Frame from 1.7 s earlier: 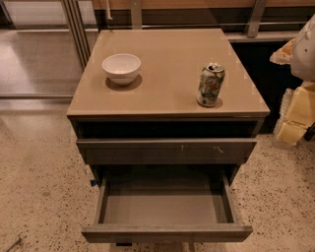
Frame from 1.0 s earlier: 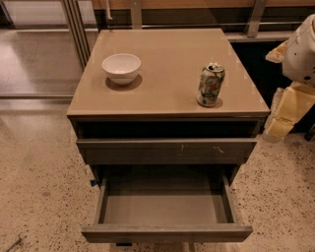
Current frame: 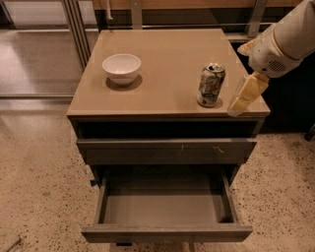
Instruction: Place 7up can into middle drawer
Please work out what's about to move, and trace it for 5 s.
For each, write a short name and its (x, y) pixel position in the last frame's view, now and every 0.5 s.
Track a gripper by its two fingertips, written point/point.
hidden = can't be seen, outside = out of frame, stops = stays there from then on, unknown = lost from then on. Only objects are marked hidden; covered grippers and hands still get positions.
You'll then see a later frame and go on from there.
green and silver 7up can: (211, 85) (211, 85) (210, 85) (210, 85) (210, 86) (209, 86) (209, 87) (215, 93) (216, 98) (215, 108) (217, 136)
robot gripper with yellow fingers: (232, 113)/(238, 50) (220, 100)/(230, 43) (213, 97)/(224, 45) (207, 99)/(218, 52) (203, 96)/(213, 61) (201, 93)/(209, 67) (202, 93)/(209, 67) (211, 103)/(210, 73) (213, 110)/(208, 78) (213, 120)/(205, 90) (215, 147)/(207, 120)

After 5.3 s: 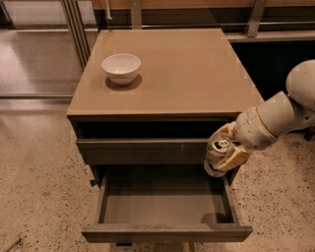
green and silver 7up can: (218, 157) (216, 173) (212, 184) (207, 191) (201, 192) (198, 191) (197, 191) (197, 194) (197, 196) (197, 198) (197, 200)
robot gripper with yellow fingers: (216, 167)/(209, 141) (215, 184)/(208, 158) (211, 195)/(205, 170) (205, 203)/(200, 178) (197, 204)/(195, 180) (194, 202)/(193, 179) (192, 202)/(193, 180) (192, 202)/(193, 183) (192, 204)/(193, 185) (193, 206)/(193, 187) (192, 209)/(192, 189)

